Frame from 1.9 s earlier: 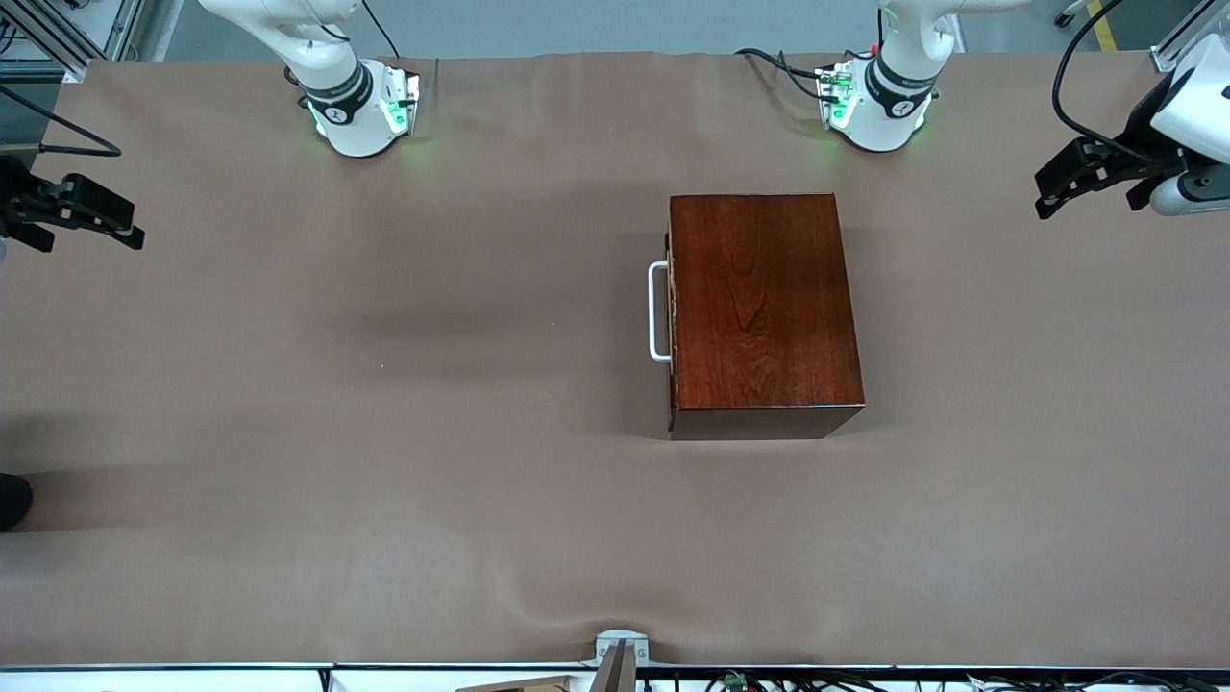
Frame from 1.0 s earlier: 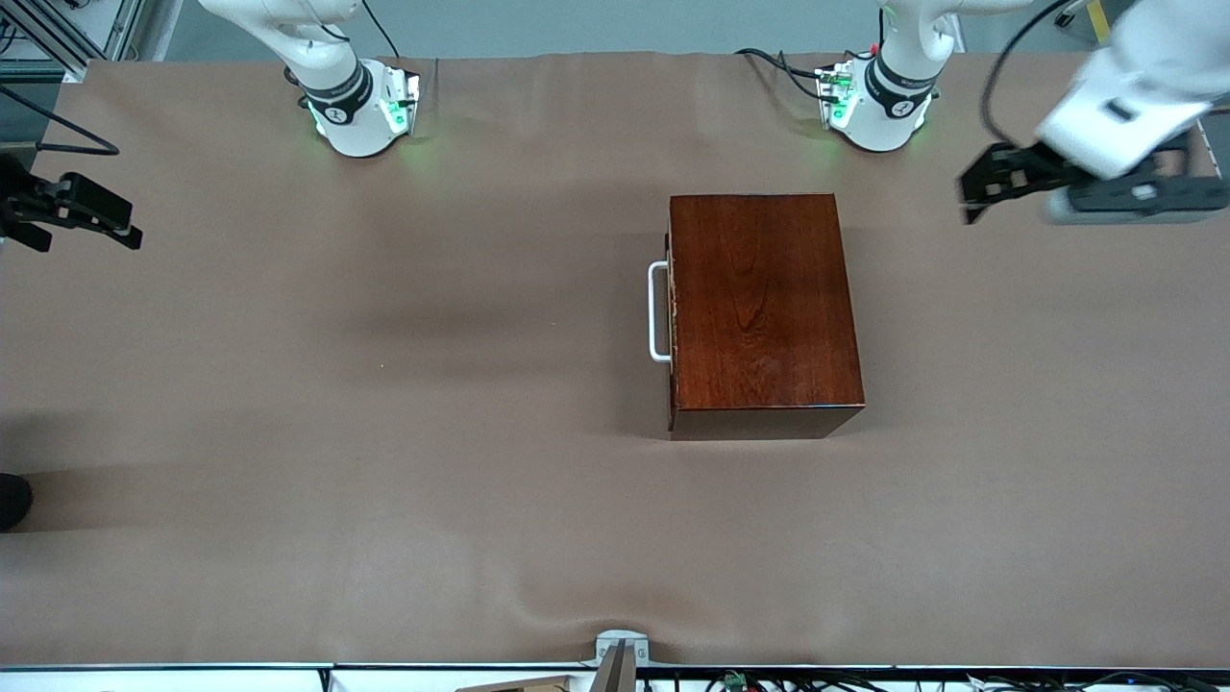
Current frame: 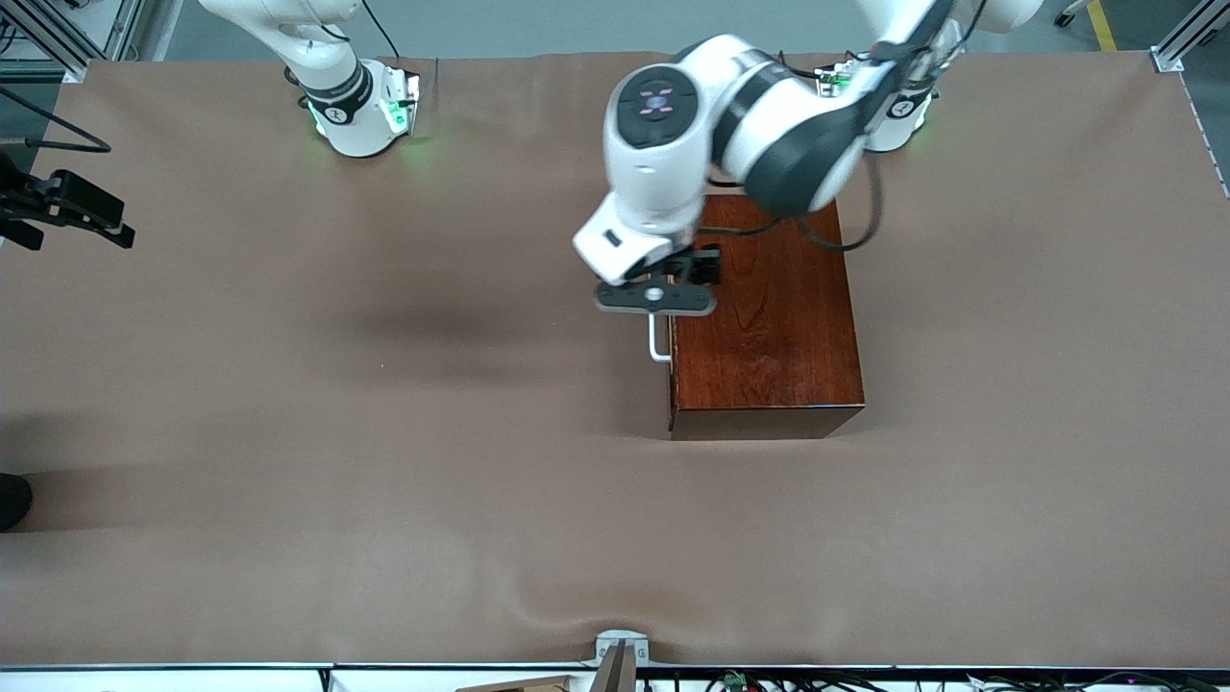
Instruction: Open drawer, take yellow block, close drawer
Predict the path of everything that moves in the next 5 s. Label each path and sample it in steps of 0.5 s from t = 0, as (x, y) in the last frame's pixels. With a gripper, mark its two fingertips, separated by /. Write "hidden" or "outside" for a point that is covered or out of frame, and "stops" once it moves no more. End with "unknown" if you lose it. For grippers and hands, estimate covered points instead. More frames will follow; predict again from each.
wooden drawer with white handle: (746, 313) (746, 313) (746, 313) (745, 313) (744, 313) (738, 313) (719, 313) (697, 313) (686, 313) (676, 313) (670, 313)
yellow block: hidden hidden hidden hidden hidden hidden (669, 304) (662, 304) (652, 304) (641, 304) (636, 304)
robot's left gripper: (623, 287)/(689, 290) (589, 295)/(646, 293) (600, 304)/(652, 302) (607, 306)/(657, 304) (605, 310)/(655, 307) (589, 318)/(640, 310) (570, 316)/(622, 309) (554, 315)/(606, 309) (538, 315)/(592, 309) (530, 313)/(583, 308) (522, 313)/(576, 308)
robot's right gripper: (43, 242)/(128, 240) (43, 242)/(128, 240) (43, 242)/(128, 240) (43, 242)/(128, 240) (43, 242)/(128, 240) (43, 242)/(127, 240) (40, 241)/(124, 240) (38, 241)/(122, 240) (37, 241)/(121, 240) (37, 246)/(121, 245) (31, 281)/(110, 285)

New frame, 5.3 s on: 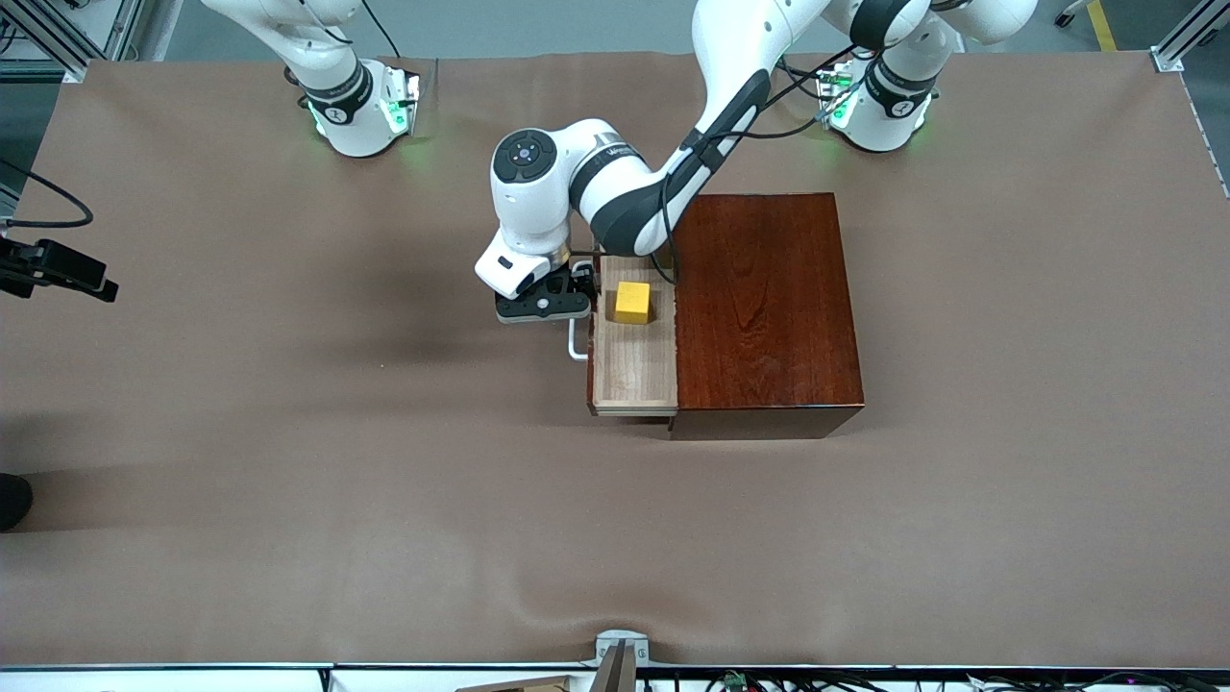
robot's left gripper: (520, 312)/(574, 308) (504, 299)/(559, 296) (514, 277)/(575, 270) (718, 267)/(793, 241) (927, 300)/(1012, 282) (1025, 277)/(1113, 262) (1041, 254)/(1127, 240) (1068, 242)/(1154, 233) (1059, 234)/(1145, 231) stops
robot's right gripper: (33, 290)/(111, 294) (46, 291)/(118, 304) (83, 295)/(147, 319) (135, 287)/(191, 324) (253, 268)/(295, 318) (315, 250)/(350, 307) (373, 241)/(406, 299) (458, 249)/(480, 309) (538, 254)/(551, 311) (597, 266)/(602, 321) (624, 268)/(631, 320)

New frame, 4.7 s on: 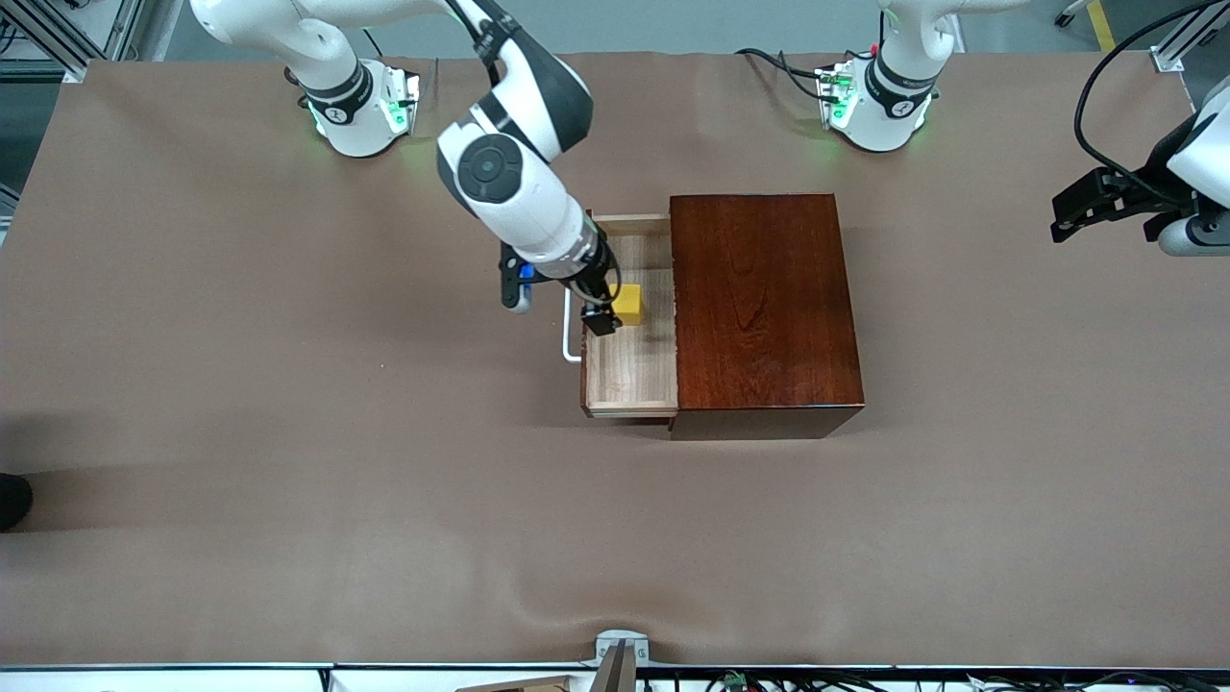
yellow block: (625, 304) (625, 304) (625, 304) (625, 304) (605, 311) (556, 318) (486, 333) (413, 351) (340, 368) (303, 379) (274, 390)
robot's left gripper: (1058, 235)/(1144, 234) (1058, 235)/(1144, 234) (1057, 235)/(1144, 234) (1057, 235)/(1143, 234) (1052, 235)/(1139, 234) (1049, 237)/(1136, 236) (1041, 238)/(1127, 239) (1032, 239)/(1119, 241) (940, 241)/(1024, 247) (750, 274)/(823, 265) (609, 281)/(672, 261)
robot's right gripper: (612, 270)/(617, 324) (628, 266)/(636, 317) (627, 274)/(636, 318) (636, 288)/(641, 317) (613, 290)/(616, 323) (565, 300)/(571, 336) (483, 322)/(497, 356) (379, 346)/(399, 375) (332, 352)/(355, 377) (294, 366)/(319, 383) (258, 373)/(285, 382)

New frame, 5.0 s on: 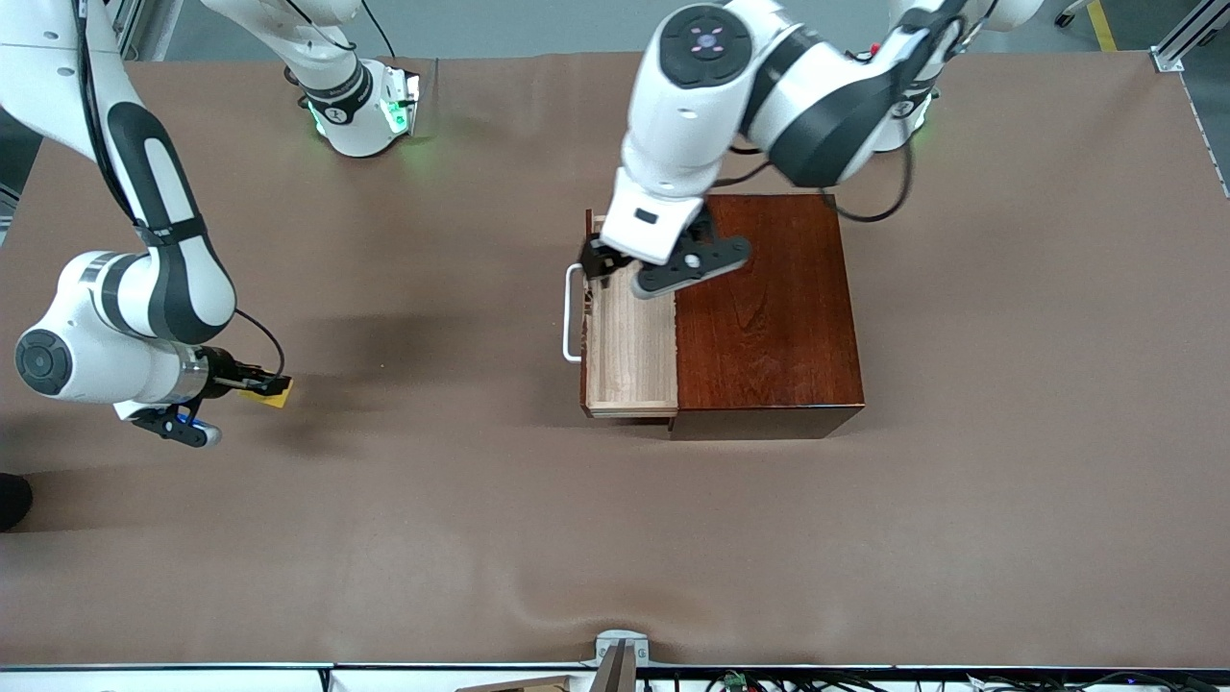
wooden drawer with white handle: (661, 313) (661, 313) (661, 313) (661, 313) (674, 313) (711, 313) (731, 313) (746, 313) stops
robot's left gripper: (603, 282)/(665, 261) (529, 312)/(573, 276) (507, 336)/(535, 297) (528, 352)/(551, 312) (551, 358)/(570, 314) (594, 365)/(608, 317) (627, 367)/(637, 318) (635, 366)/(645, 316) (635, 366)/(645, 315) (636, 365)/(645, 315) (615, 353)/(628, 300)
robot's right gripper: (256, 372)/(283, 381) (236, 376)/(262, 381) (241, 375)/(276, 381) (221, 380)/(268, 387) (180, 377)/(235, 380) (143, 375)/(207, 375) (125, 317)/(201, 313) (109, 245)/(189, 248) (112, 231)/(192, 230) (115, 219)/(194, 218) (66, 212)/(153, 214)

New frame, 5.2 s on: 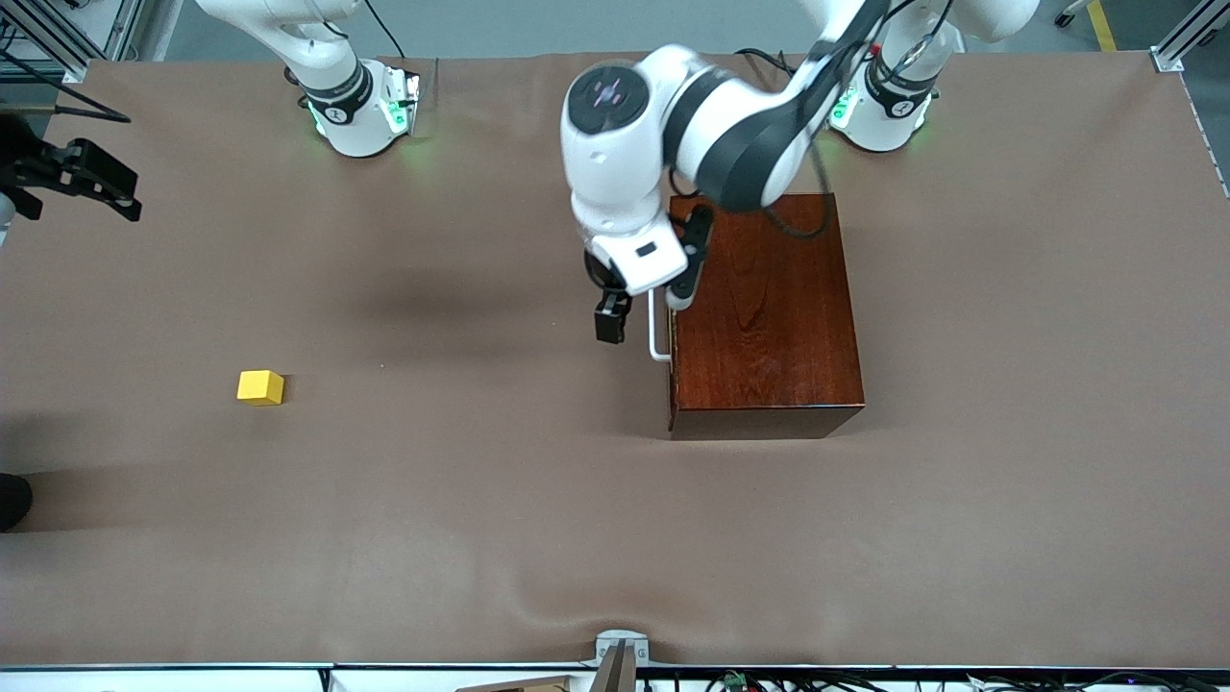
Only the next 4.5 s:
robot's left gripper: (616, 339)/(633, 283) (723, 351)/(749, 290) (854, 336)/(899, 279) (957, 313)/(1019, 267) (1062, 278)/(1139, 248) (1065, 265)/(1150, 249) (1052, 226)/(1139, 222) (1038, 197)/(1126, 195) stops
robot's right gripper: (42, 211)/(134, 213) (21, 215)/(103, 214) (35, 216)/(118, 213) stops

